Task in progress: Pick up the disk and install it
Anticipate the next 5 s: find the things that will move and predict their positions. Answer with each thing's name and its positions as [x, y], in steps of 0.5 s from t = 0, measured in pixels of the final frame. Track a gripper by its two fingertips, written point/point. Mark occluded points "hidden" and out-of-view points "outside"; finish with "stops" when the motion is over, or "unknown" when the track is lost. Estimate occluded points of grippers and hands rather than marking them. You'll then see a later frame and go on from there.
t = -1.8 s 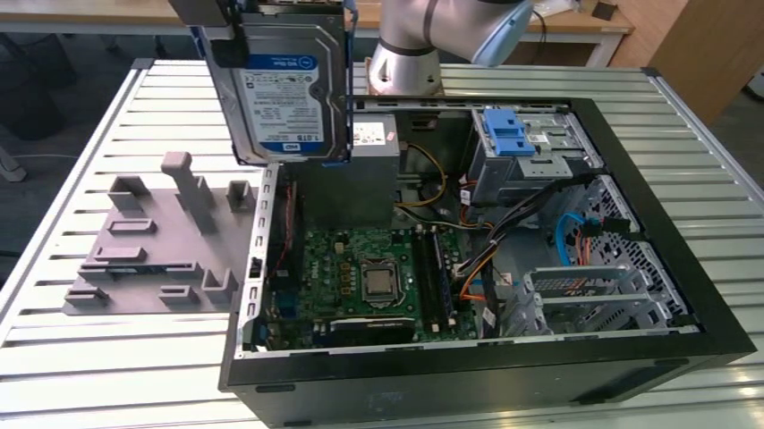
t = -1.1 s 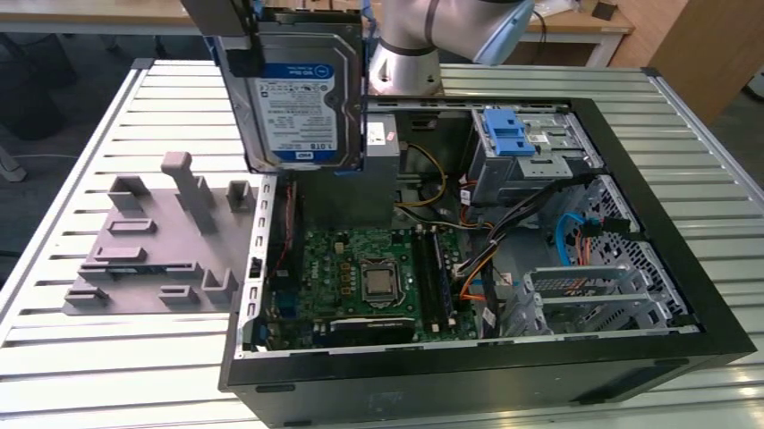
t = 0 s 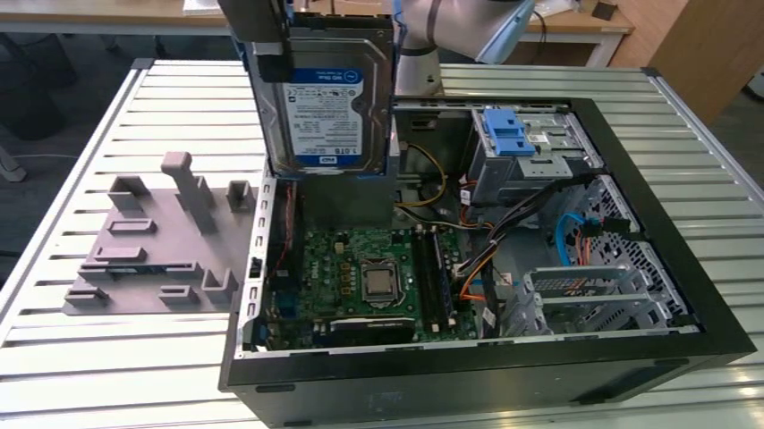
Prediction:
hard disk in blue caddy: [326, 95] [334, 96] [344, 98] [355, 98] [364, 99] [372, 99] [383, 100] [393, 101] [402, 102] [410, 106] [419, 114]
gripper: [285, 63]/[282, 83] [294, 63]/[291, 84] [303, 64]/[301, 84] [313, 64]/[311, 85] [322, 65]/[321, 85] [332, 65]/[331, 86] [341, 66]/[341, 86] [351, 66]/[351, 87] [360, 67]/[361, 88] [368, 72]/[370, 93] [375, 79]/[377, 101]

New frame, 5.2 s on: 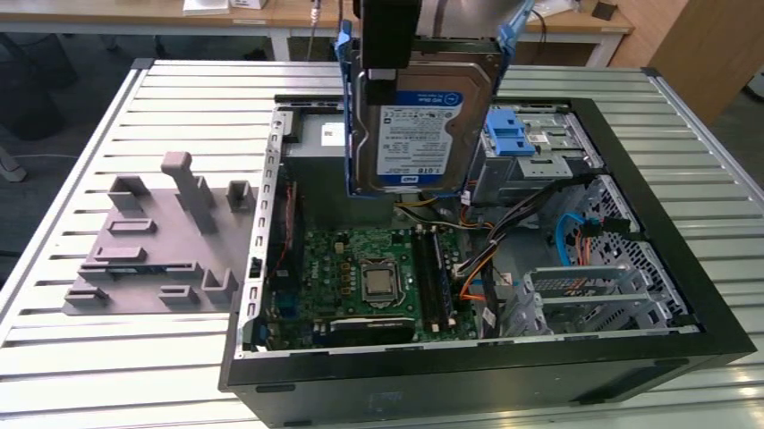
hard disk in blue caddy: [423, 117] [433, 125] [445, 131] [458, 137] [468, 146] [477, 155] [487, 163] [497, 172] [504, 177] [510, 180] [516, 182]
gripper: [378, 82]/[380, 104] [387, 90]/[389, 112] [400, 95]/[404, 118] [414, 101]/[418, 125] [422, 109]/[426, 134] [430, 118]/[435, 144] [441, 127]/[447, 153] [450, 137]/[456, 164] [457, 143]/[464, 170] [463, 145]/[470, 172] [469, 147]/[476, 174]

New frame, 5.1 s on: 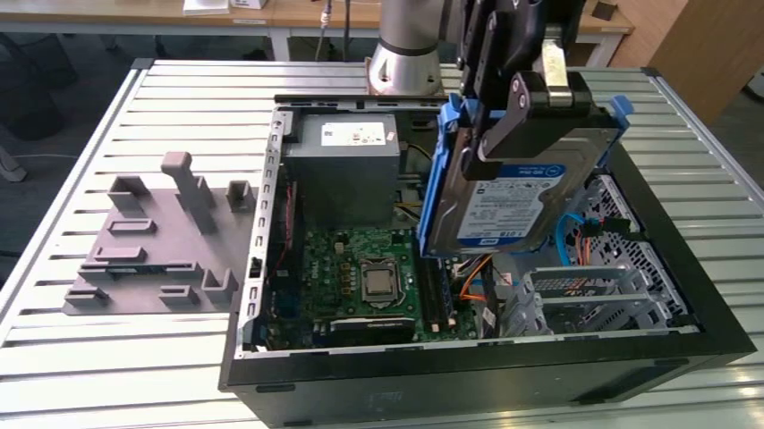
hard disk in blue caddy: [517, 182] [524, 185] [532, 188] [538, 192] [545, 197] [551, 205] [562, 209] [573, 214] [584, 218] [596, 222] [608, 224]
gripper: [470, 147]/[478, 175] [477, 149]/[485, 177] [485, 152]/[494, 180] [494, 156]/[503, 184] [499, 162]/[508, 191] [505, 172]/[515, 202] [516, 177]/[527, 207] [530, 180]/[542, 209] [542, 182]/[555, 212] [554, 185]/[567, 215] [567, 187]/[581, 217]

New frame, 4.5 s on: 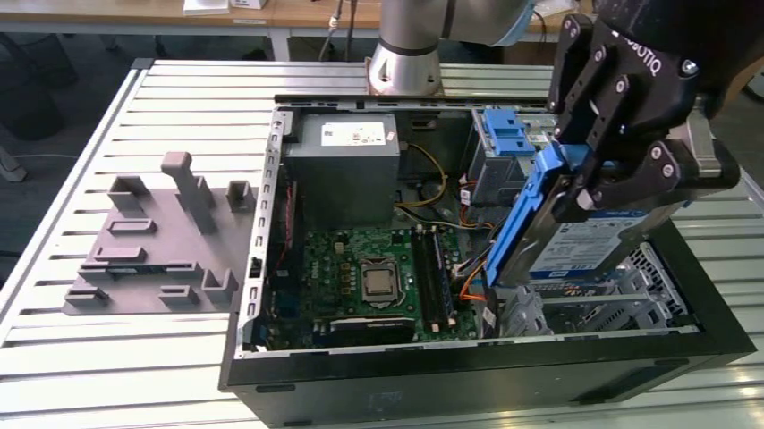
hard disk in blue caddy: [596, 222] [608, 224] [620, 225] [631, 227] [641, 229] [647, 231] [649, 232] [649, 230] [648, 232] [646, 234] [644, 237]
gripper: [554, 185]/[567, 215] [567, 187]/[581, 217] [581, 189]/[595, 219] [596, 189]/[611, 219] [606, 191]/[622, 221] [613, 193]/[629, 222] [615, 194]/[630, 223] [614, 192]/[629, 221] [612, 194]/[628, 223] stops

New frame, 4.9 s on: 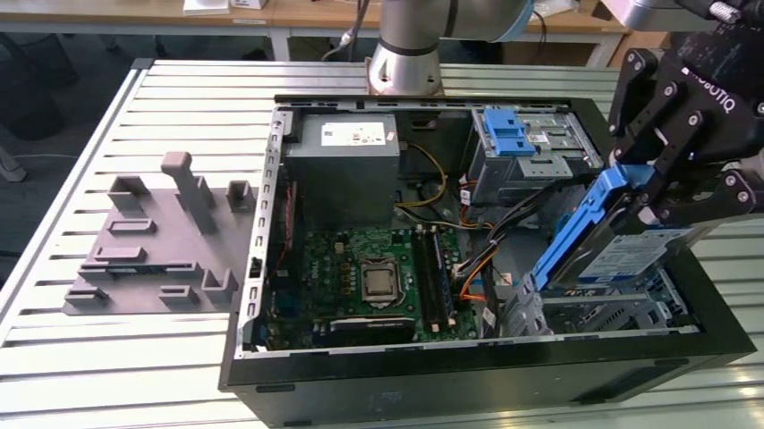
hard disk in blue caddy: [645, 236] [642, 239] [639, 242] [636, 246] [632, 251] [628, 255] [624, 259] [620, 263] [616, 267] [609, 273] [600, 282]
gripper: [610, 198]/[625, 227] [608, 201]/[623, 229] [605, 204]/[620, 232] [601, 210]/[615, 237] [597, 216]/[610, 243] [595, 219]/[608, 246] [591, 223]/[604, 251] [588, 228]/[600, 255] [585, 231]/[597, 258] [583, 235]/[595, 261] [581, 238]/[592, 264]

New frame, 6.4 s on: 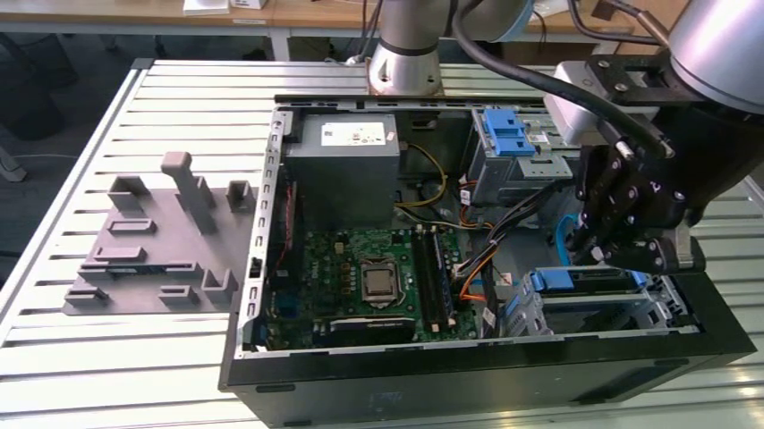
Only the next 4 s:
gripper: [579, 247]/[586, 264] [581, 256]/[582, 257] [580, 258]/[581, 258] [579, 260]/[579, 260] [578, 261]/[578, 261] [579, 261]/[579, 262] [588, 261]/[588, 261] [596, 261]/[597, 261] [604, 260]/[604, 261]

